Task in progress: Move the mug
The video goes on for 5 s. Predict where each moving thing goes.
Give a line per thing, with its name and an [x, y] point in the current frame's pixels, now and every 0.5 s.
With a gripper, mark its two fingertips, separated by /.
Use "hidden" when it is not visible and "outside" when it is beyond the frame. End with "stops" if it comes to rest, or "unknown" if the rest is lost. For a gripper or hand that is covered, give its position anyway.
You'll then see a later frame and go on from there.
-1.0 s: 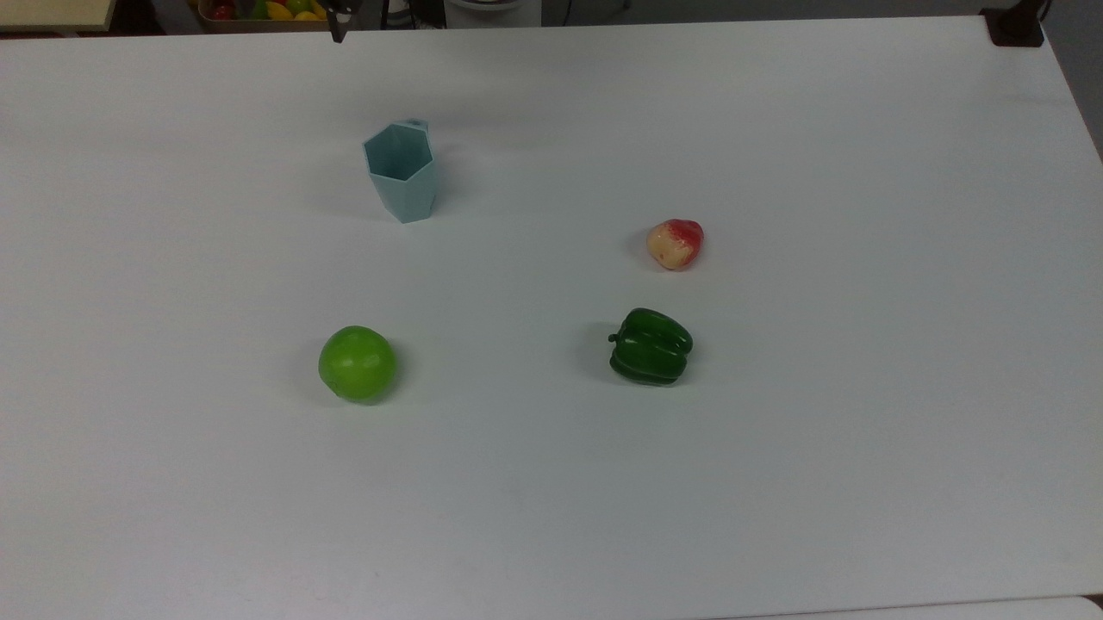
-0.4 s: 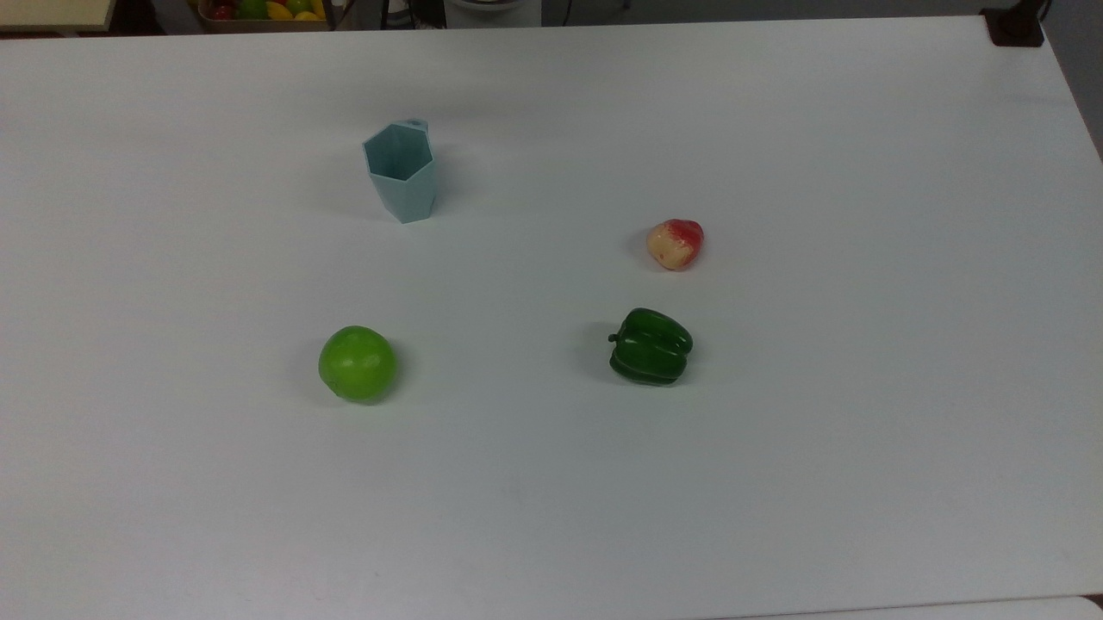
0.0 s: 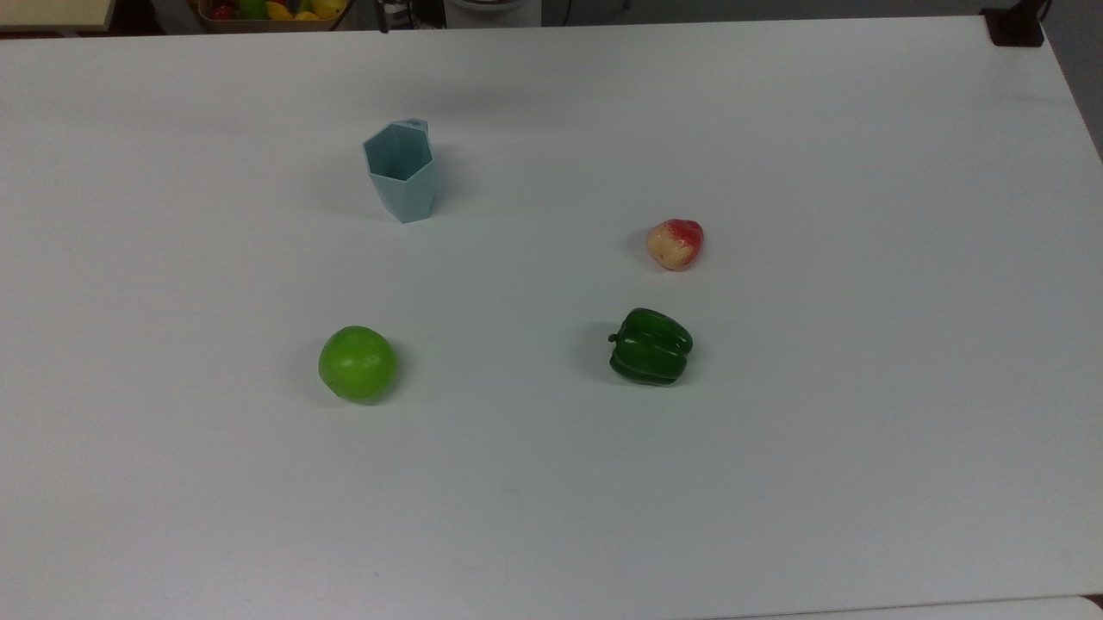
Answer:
light blue faceted mug: [400, 171] [400, 171] [400, 171] [400, 171] [400, 171] [399, 174] [397, 176] [415, 167] [468, 143] [576, 136] [617, 145]
gripper: [299, 2]/[380, 19] [360, 50]/[435, 62] [377, 84]/[443, 96] [385, 117]/[444, 127] [394, 131]/[439, 139] [403, 140]/[429, 144] [407, 141]/[425, 144] [400, 125]/[419, 129] [473, 99]/[493, 100] [567, 97]/[588, 96] [606, 110]/[625, 109]

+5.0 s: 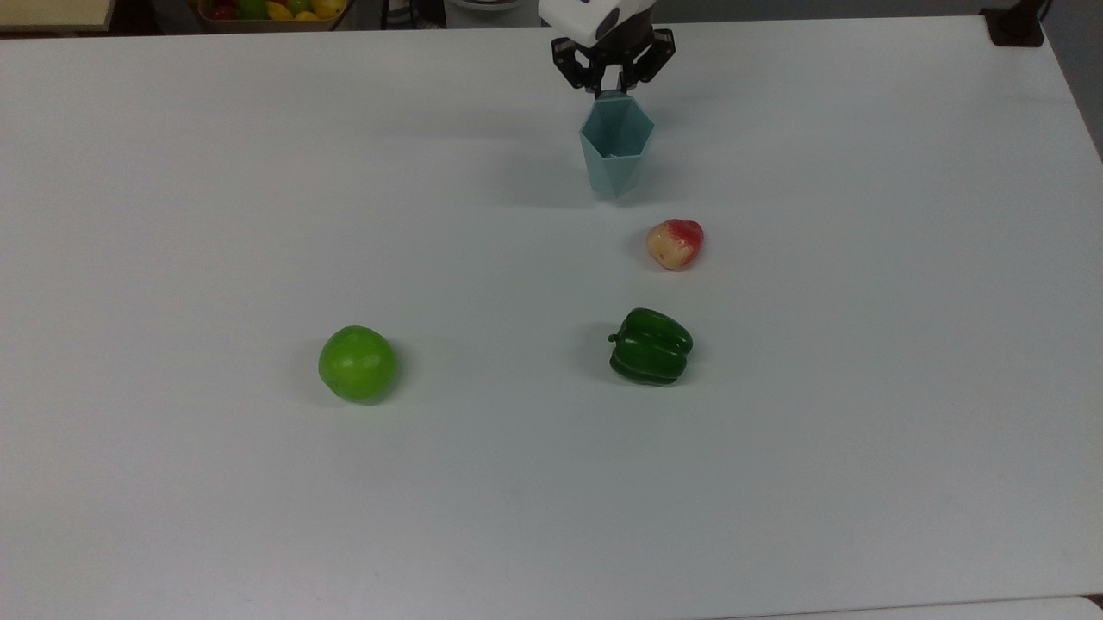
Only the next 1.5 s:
gripper: [604, 110]/[624, 108] [621, 123]/[641, 122] [600, 118]/[665, 114] [506, 56]/[587, 60]

